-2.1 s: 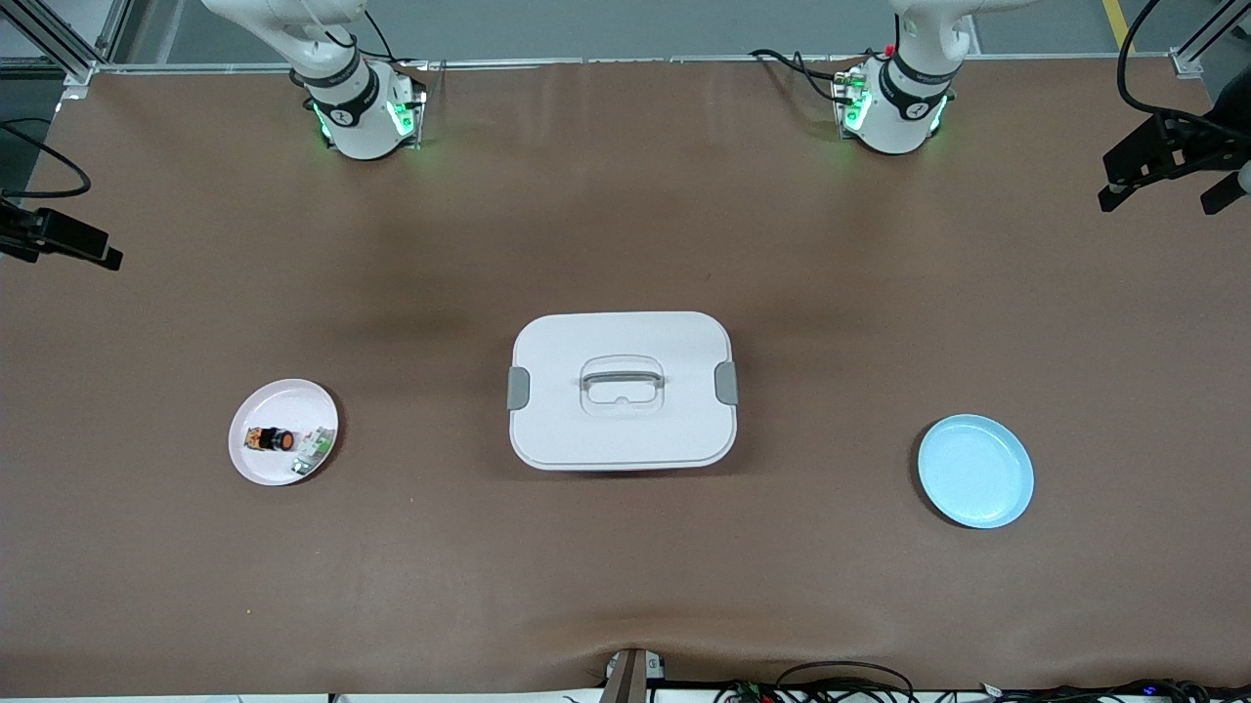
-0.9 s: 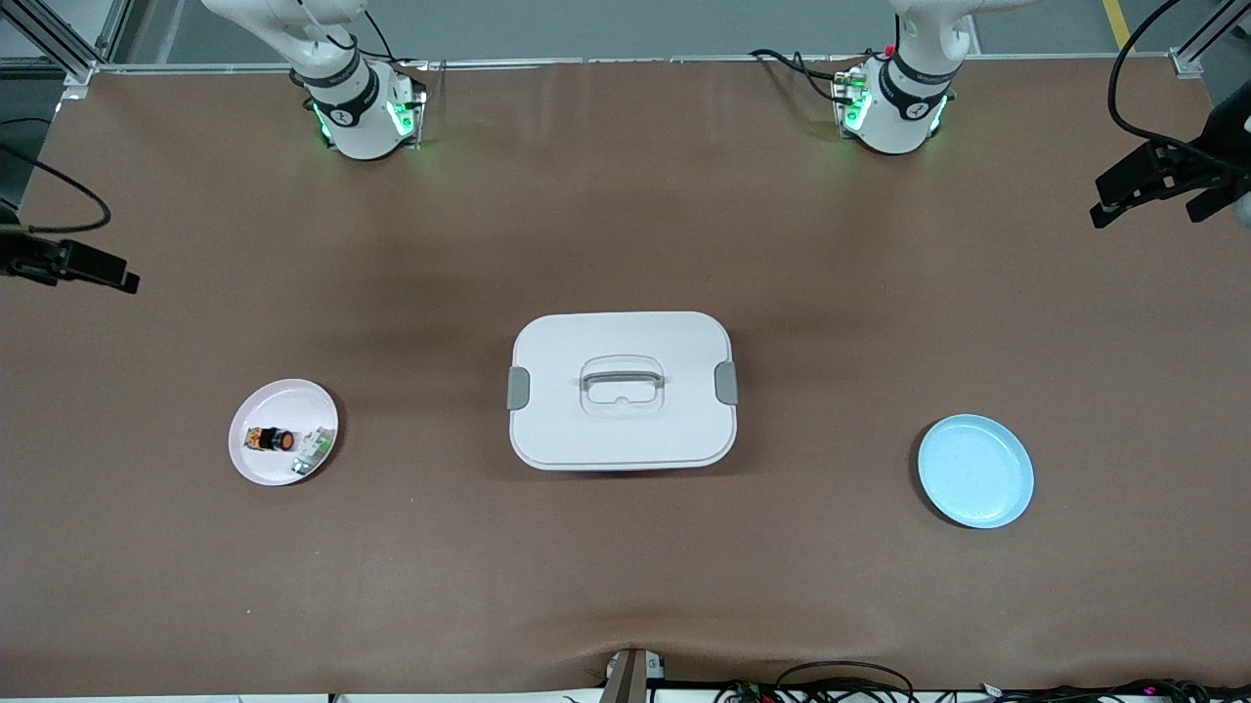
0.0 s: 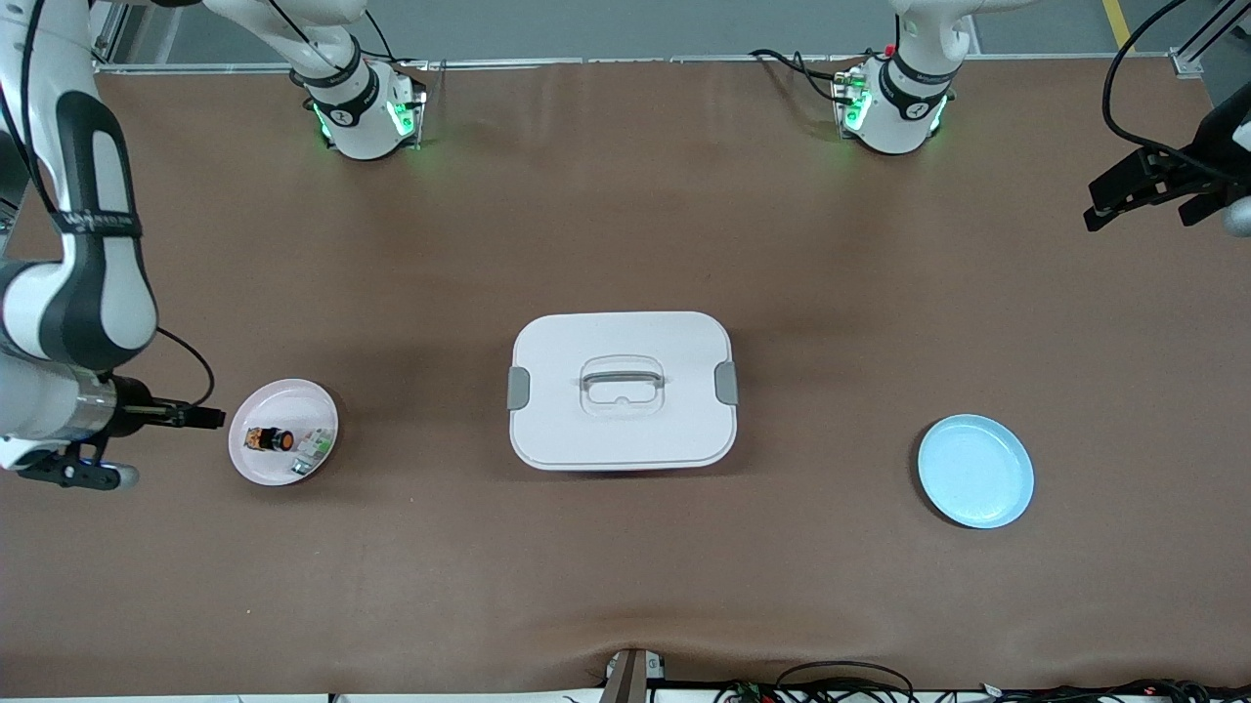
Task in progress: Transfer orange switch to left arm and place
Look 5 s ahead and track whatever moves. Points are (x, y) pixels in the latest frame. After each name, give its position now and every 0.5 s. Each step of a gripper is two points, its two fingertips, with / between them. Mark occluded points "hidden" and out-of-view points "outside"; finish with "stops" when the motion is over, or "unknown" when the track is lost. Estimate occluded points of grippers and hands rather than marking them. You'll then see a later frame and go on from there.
orange and black switch: (270, 439) (270, 439) (270, 439) (270, 439) (270, 439) (270, 439) (270, 439) (268, 435) (251, 425) (253, 412) (322, 396)
robot's right gripper: (162, 410)/(219, 419) (196, 424)/(249, 432) (216, 430)/(267, 438) (226, 434)/(275, 441) (234, 434)/(283, 441) (239, 436)/(287, 443) (243, 434)/(291, 441) (251, 434)/(287, 440) (232, 427)/(270, 429) (230, 400)/(271, 407) (294, 388)/(327, 402)

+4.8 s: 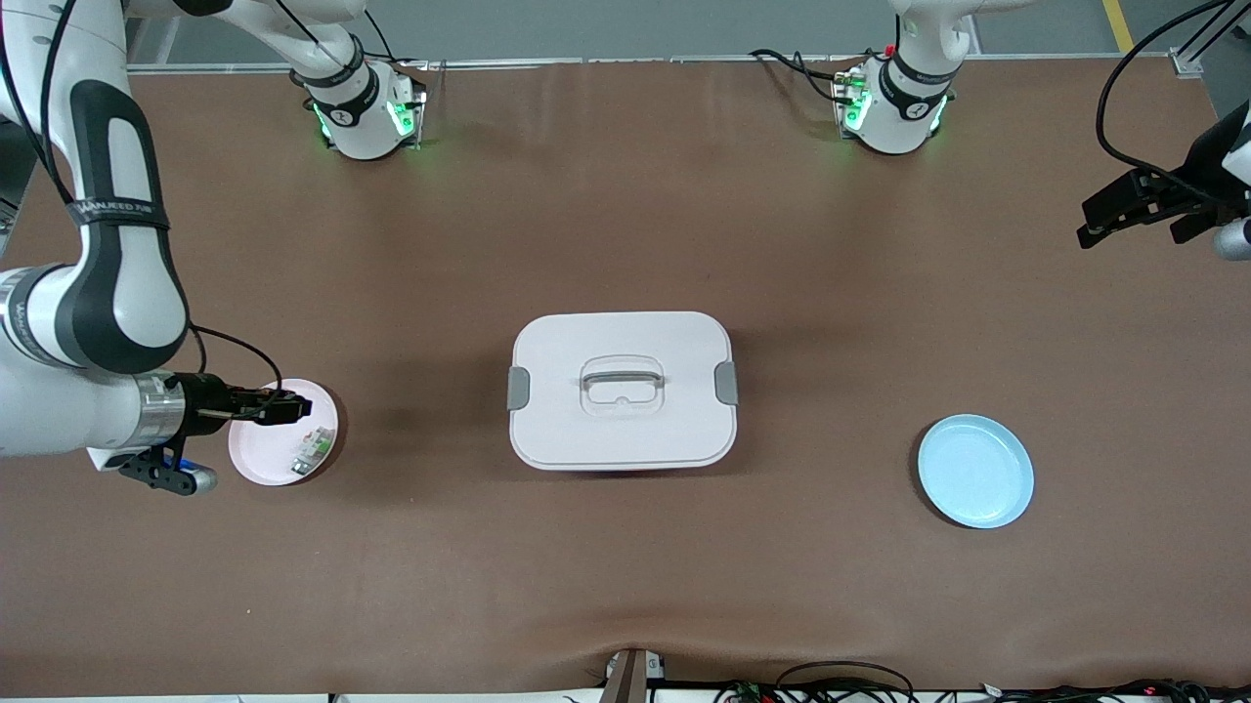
orange and black switch: (283, 406) (372, 382) (440, 365) (523, 353) (616, 316) (639, 289) (641, 291) (664, 288) (690, 286) stops
robot's left gripper: (1085, 241)/(1171, 236) (1093, 238)/(1179, 232) (1098, 236)/(1185, 229) (1098, 236)/(1185, 229) (1098, 236)/(1185, 229) (1094, 239)/(1180, 233) (1058, 234)/(1137, 234) (929, 205)/(1000, 225) (836, 241)/(894, 264) (726, 258)/(778, 261) (709, 273)/(755, 271)
robot's right gripper: (271, 396)/(307, 406) (365, 370)/(397, 390) (445, 352)/(470, 383) (530, 340)/(547, 383) (627, 308)/(639, 355) (649, 282)/(655, 333) (651, 274)/(654, 328) (670, 286)/(673, 340) (701, 271)/(704, 325) (719, 269)/(723, 321) (721, 267)/(726, 319)

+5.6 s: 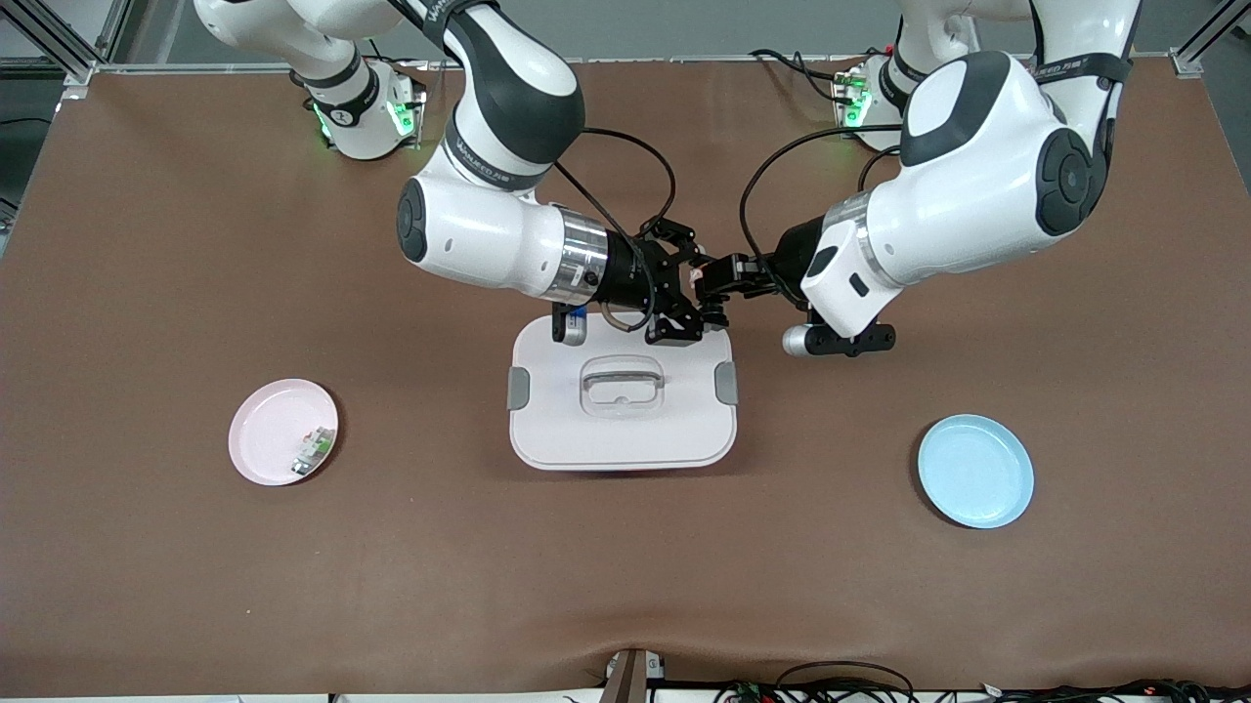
orange and black switch: (702, 283) (699, 283) (698, 283) (698, 283) (705, 288) (739, 310) (804, 345) (862, 365) (919, 385) (958, 406) (973, 429)
robot's left gripper: (699, 289)/(744, 289) (687, 289)/(726, 290) (691, 292)/(715, 294) (691, 292)/(715, 294) (694, 294)/(715, 295) (715, 314)/(737, 314) (803, 351)/(824, 348) (891, 372)/(913, 371) (911, 379)/(933, 381) (962, 407)/(982, 417) (988, 434)/(1004, 449)
robot's right gripper: (720, 269)/(724, 321) (719, 270)/(723, 323) (717, 271)/(722, 324) (717, 271)/(722, 324) (713, 263)/(718, 332) (710, 266)/(715, 335) (604, 244)/(626, 312) (460, 239)/(507, 279) (341, 263)/(392, 287) (237, 284)/(294, 296) (152, 270)/(216, 279)

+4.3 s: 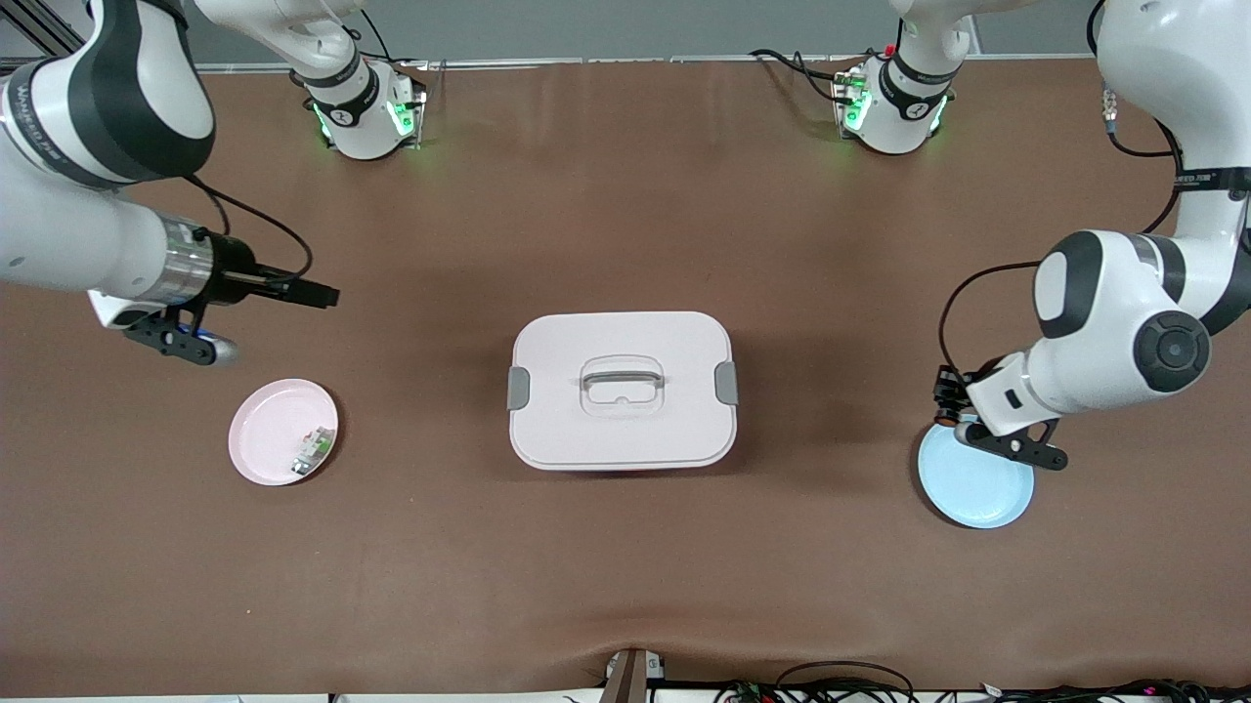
orange and black switch: (952, 396) (967, 419) (982, 442) (997, 465) stops
robot's left gripper: (941, 395)/(962, 402) (981, 422)/(998, 436) (993, 445)/(1005, 463) (999, 455)/(1007, 474) (995, 451)/(1005, 481) (998, 448)/(1026, 500) (998, 444)/(1048, 491) (943, 442)/(1001, 476) (937, 395)/(1003, 408) (1019, 354)/(1099, 357) (1073, 340)/(1162, 339)
robot's right gripper: (278, 279)/(333, 296) (177, 281)/(238, 290) (139, 250)/(206, 258) (97, 227)/(168, 234) (56, 241)/(131, 248) (56, 256)/(132, 260) stops

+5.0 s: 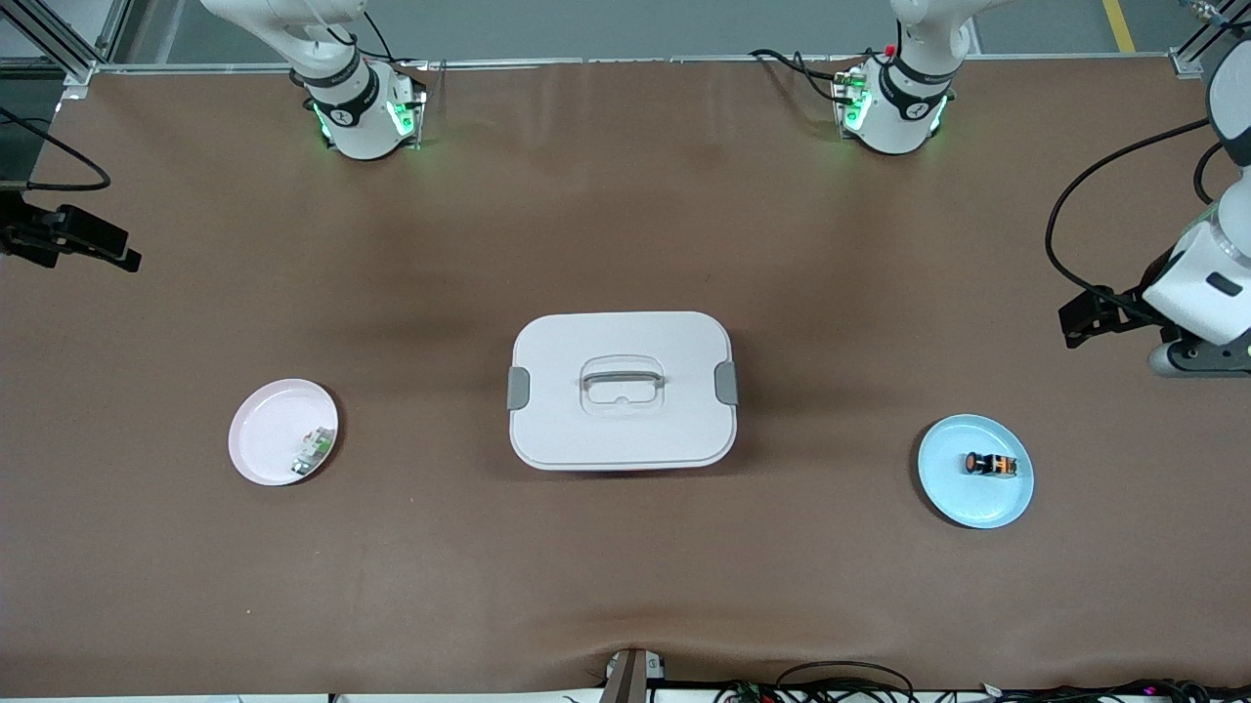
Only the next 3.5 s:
robot's left gripper: (1073, 340)/(1162, 339) (1087, 303)/(1180, 299) (1089, 290)/(1184, 285) (1085, 251)/(1180, 247) (1050, 208)/(1137, 206) (1041, 191)/(1125, 183) (1047, 184)/(1130, 175) (1052, 192)/(1135, 183)

